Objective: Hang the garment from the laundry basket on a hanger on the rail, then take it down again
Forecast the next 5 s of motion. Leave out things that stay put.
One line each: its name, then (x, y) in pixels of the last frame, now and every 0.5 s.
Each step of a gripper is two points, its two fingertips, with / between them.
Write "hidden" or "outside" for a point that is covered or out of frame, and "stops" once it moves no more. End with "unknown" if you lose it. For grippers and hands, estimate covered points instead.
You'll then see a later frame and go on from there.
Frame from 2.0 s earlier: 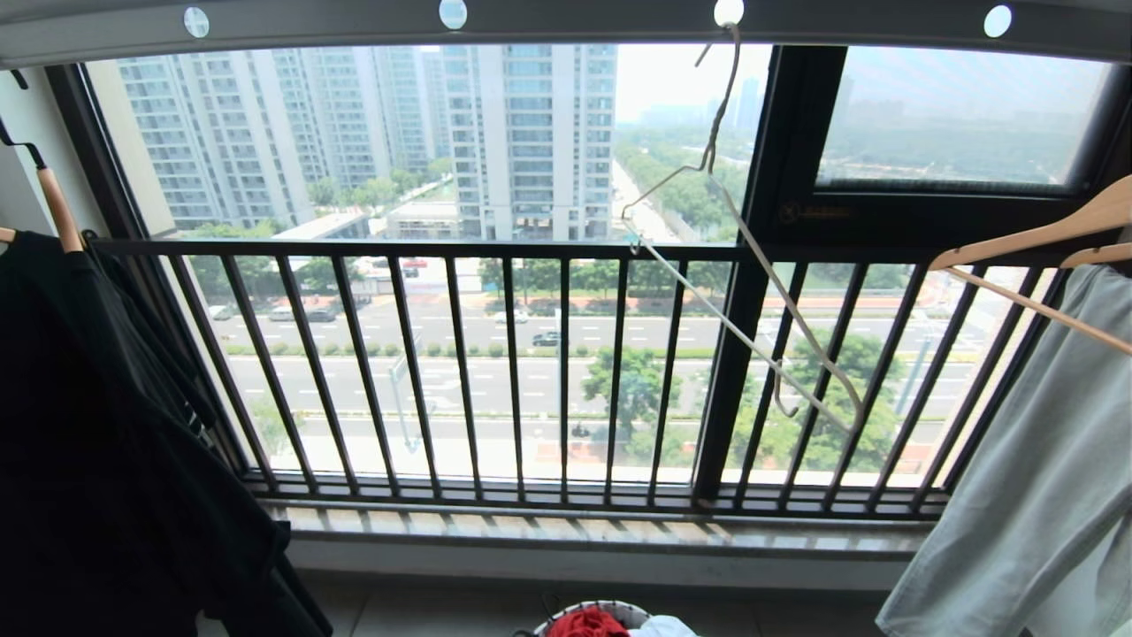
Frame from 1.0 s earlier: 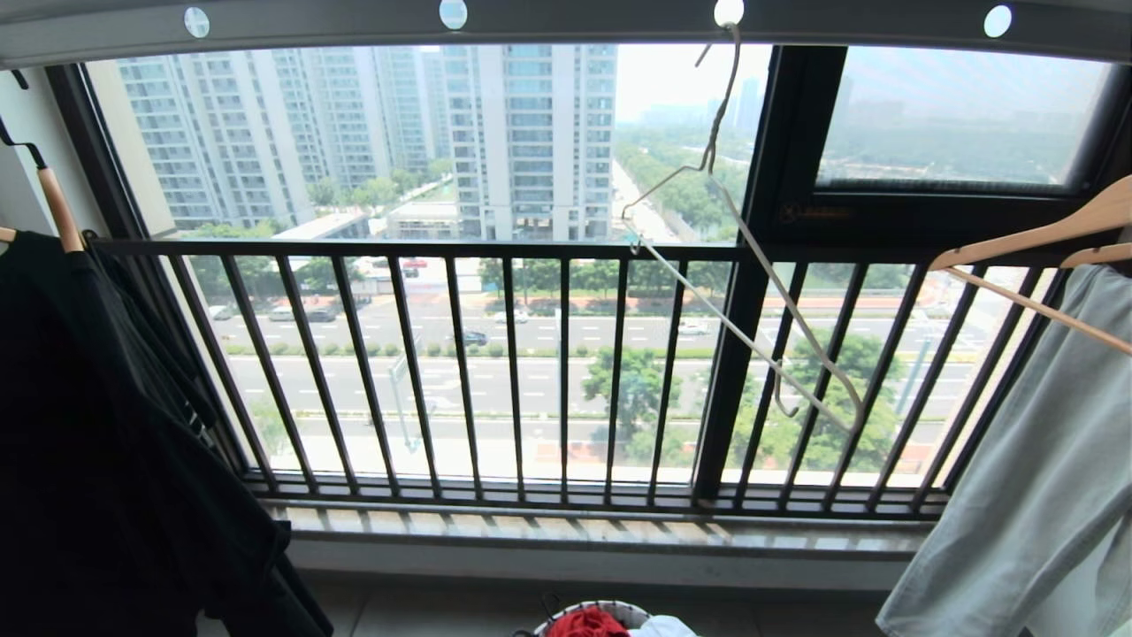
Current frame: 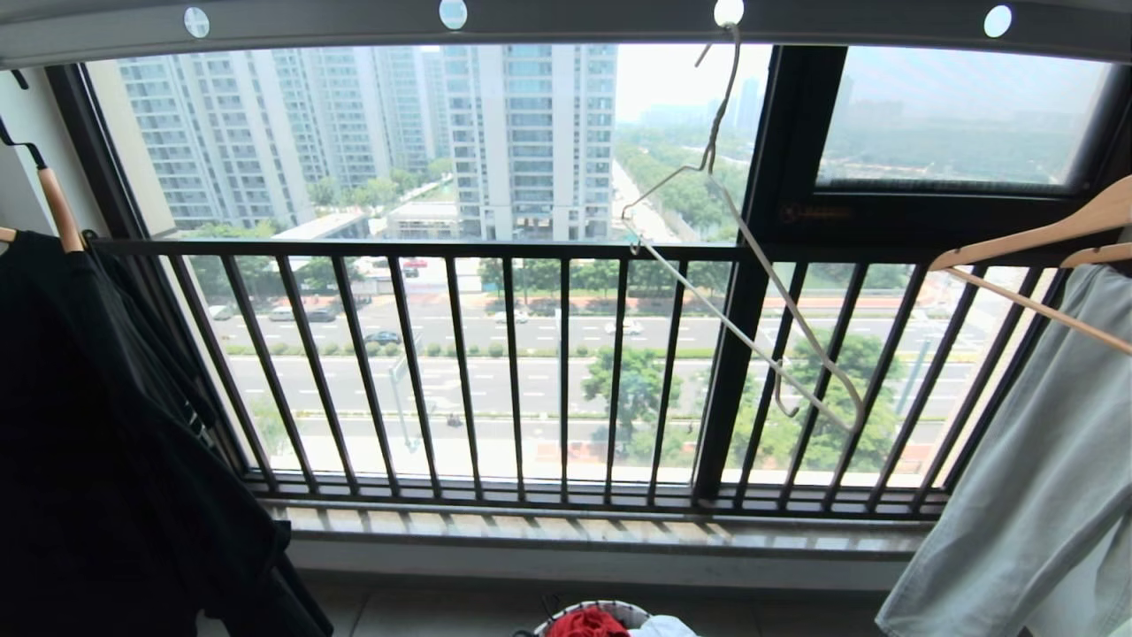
beige wire hanger: (739, 251) (739, 251) (739, 251) (739, 251) (741, 251) (742, 251) (740, 250) (736, 248) (732, 246) (736, 232) (752, 218)
robot's right gripper: outside outside outside (958, 176)/(959, 176) (809, 190)/(845, 192) (693, 214)/(787, 206) (673, 267)/(776, 232) (668, 291)/(769, 251) (700, 278)/(749, 259) (725, 267)/(730, 265) (740, 255)/(745, 253)

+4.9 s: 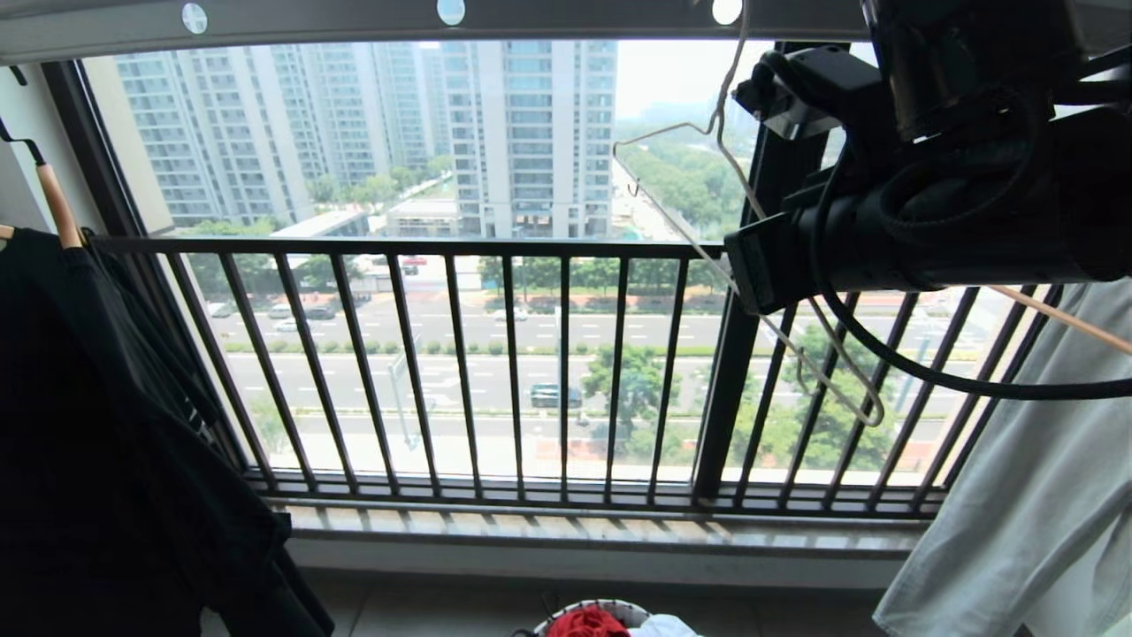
beige wire hanger: (745, 219) (779, 215) (886, 227) (927, 307) (967, 387) (973, 450) (840, 447) (708, 443) (682, 430) (694, 420) (708, 406)
robot's right gripper: (734, 260)/(739, 258) (757, 255)/(762, 253) (861, 278)/(866, 276) (1041, 371)/(1045, 367) (1103, 496)/(1105, 491) (1038, 617)/(1038, 610) (861, 578)/(862, 571) (739, 550)/(740, 544) (727, 528)/(729, 522) (737, 517)/(738, 512) (752, 501)/(754, 496)

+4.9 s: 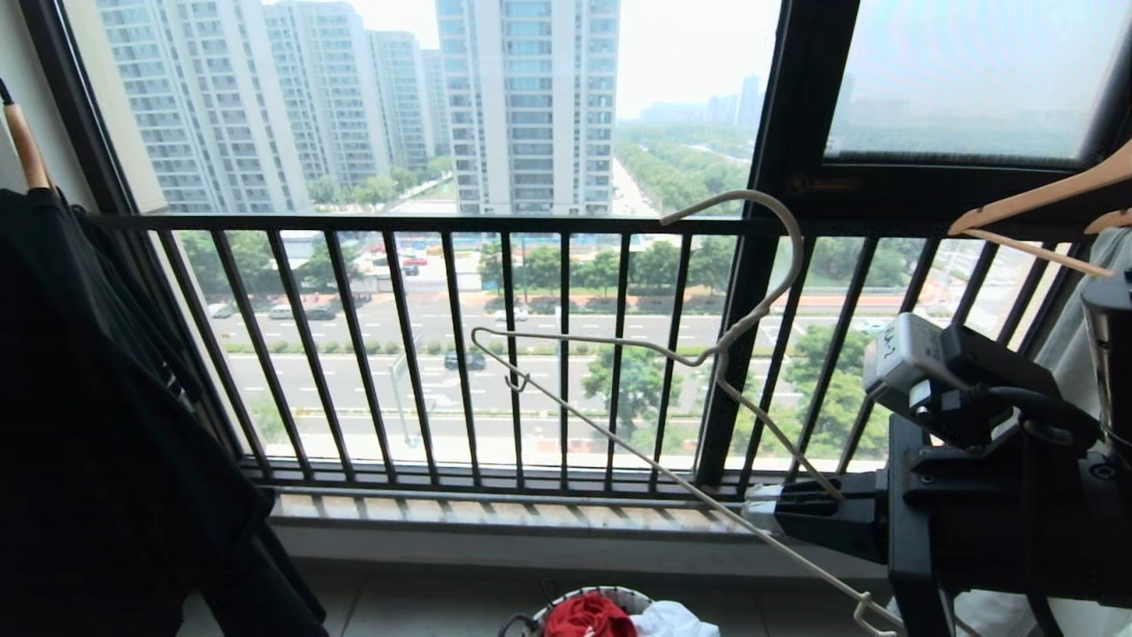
beige wire hanger: (706, 409) (720, 391) (736, 377) (750, 367) (762, 358) (769, 350) (778, 339) (790, 325) (802, 310) (815, 298) (829, 287)
red garment: (587, 626) (588, 619) (589, 608) (588, 592) (587, 577) (586, 569) stops
robot's right gripper: (750, 504)/(752, 499) (763, 487)/(764, 482) (773, 480)/(775, 475) (780, 477)/(782, 471) (785, 468)/(787, 463) (792, 457)/(794, 452) (797, 437)/(799, 432) (805, 427)/(807, 423) (813, 424)/(815, 419) (831, 414)/(833, 409) (839, 410)/(841, 406)

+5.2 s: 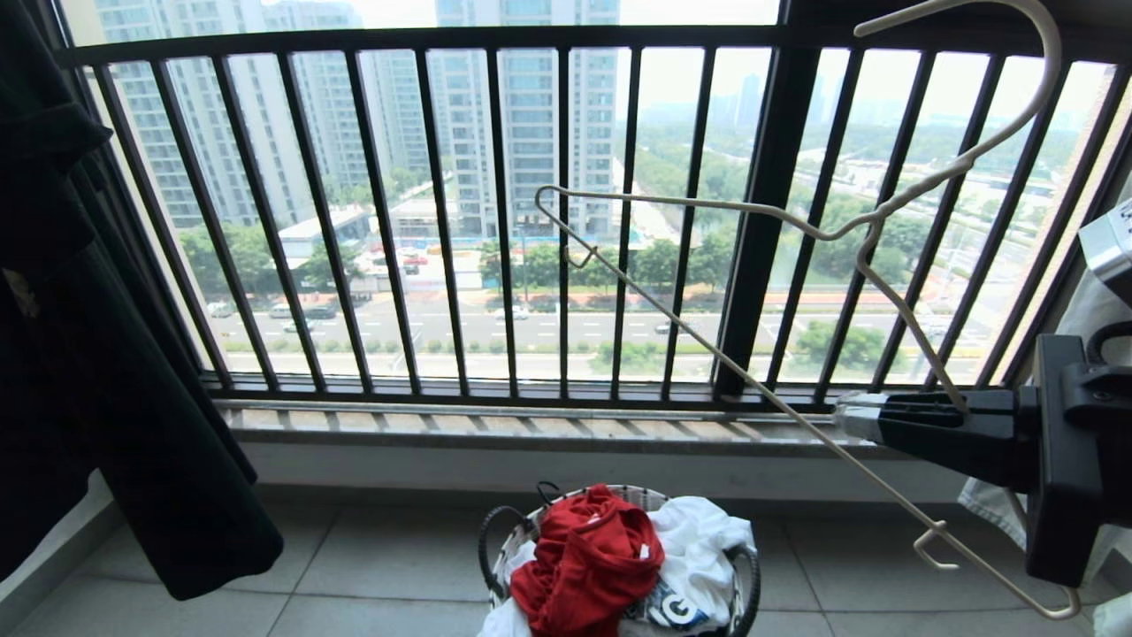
beige wire hanger: (835, 283) (834, 284) (834, 284) (834, 284) (841, 279) (844, 277) (828, 286) (816, 284) (832, 264) (866, 241) (882, 227)
red garment: (585, 563) (587, 553) (588, 543) (589, 534) (591, 525) stops
robot's left gripper: outside outside outside outside outside outside outside outside outside outside (8, 484)/(13, 485)
robot's right gripper: (840, 409)/(842, 404) (845, 405)/(847, 401) (842, 408)/(844, 404) (842, 408)/(844, 404) (847, 405)/(849, 400) (849, 404)/(851, 399) (844, 406)/(846, 402) (832, 395)/(835, 391) (841, 384)/(843, 380) (866, 371)/(868, 367) (882, 358)/(885, 354)

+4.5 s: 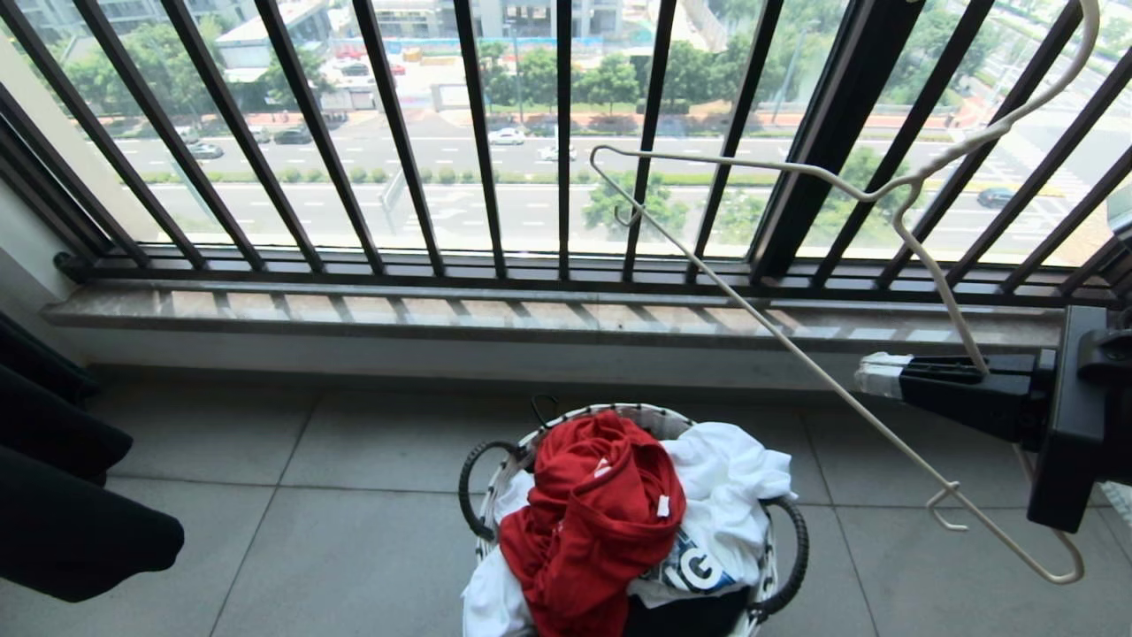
beige wire hanger: (865, 242) (881, 228) (898, 213) (911, 201) (884, 219) (859, 235) (853, 237) (855, 233) (860, 227) (863, 223) (873, 214)
robot's left gripper: outside outside/(0, 500) (247, 300)/(251, 300) (503, 311)/(506, 312) (562, 353)/(565, 353) (556, 429)/(576, 435) (537, 460)/(596, 480) (530, 474)/(601, 499) (548, 492)/(586, 509) (563, 501)/(566, 502) (506, 478)/(509, 480)
robot's right gripper: (865, 372)/(867, 368) (881, 359)/(884, 355) (889, 347)/(892, 343) (901, 325)/(904, 322) (882, 334)/(885, 331) (861, 346)/(864, 343) (858, 341)/(860, 339) (857, 342)/(860, 339) (861, 340)/(864, 337) (865, 335)/(868, 332) (872, 327)/(875, 324)

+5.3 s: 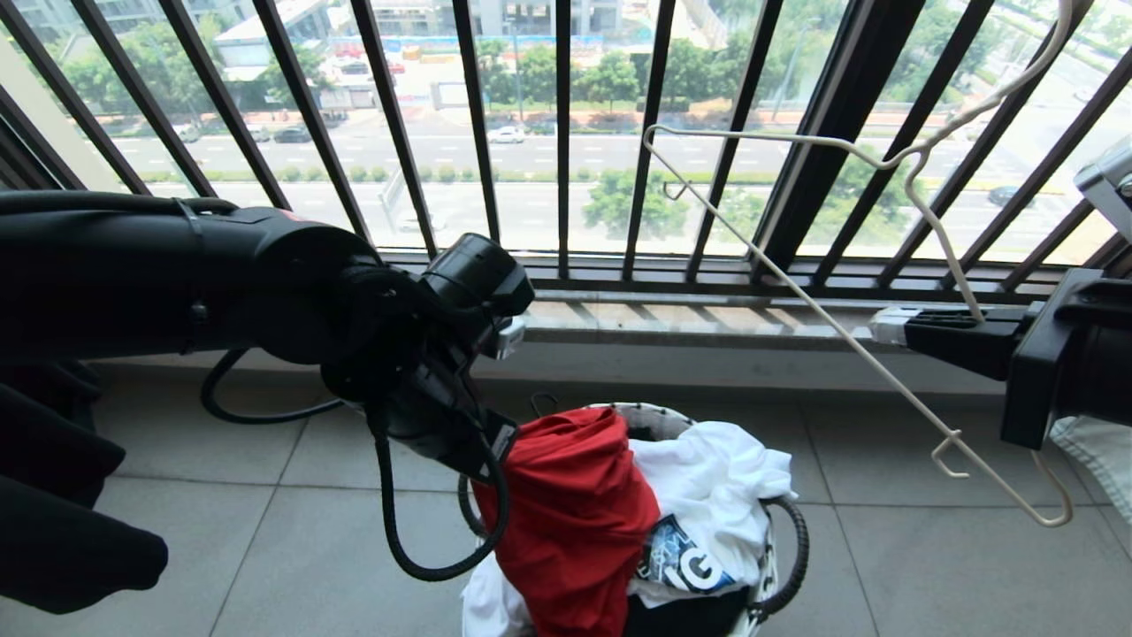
red garment: (568, 518) (573, 527) (576, 534) (562, 535) (548, 536) stops
robot's left gripper: (481, 454)/(484, 455) (569, 507)/(572, 509) (660, 560)/(663, 562) (518, 574)/(521, 576) outside outside outside (462, 479)/(527, 529) (493, 444)/(495, 447) (531, 437)/(533, 440) (534, 437)/(562, 478)

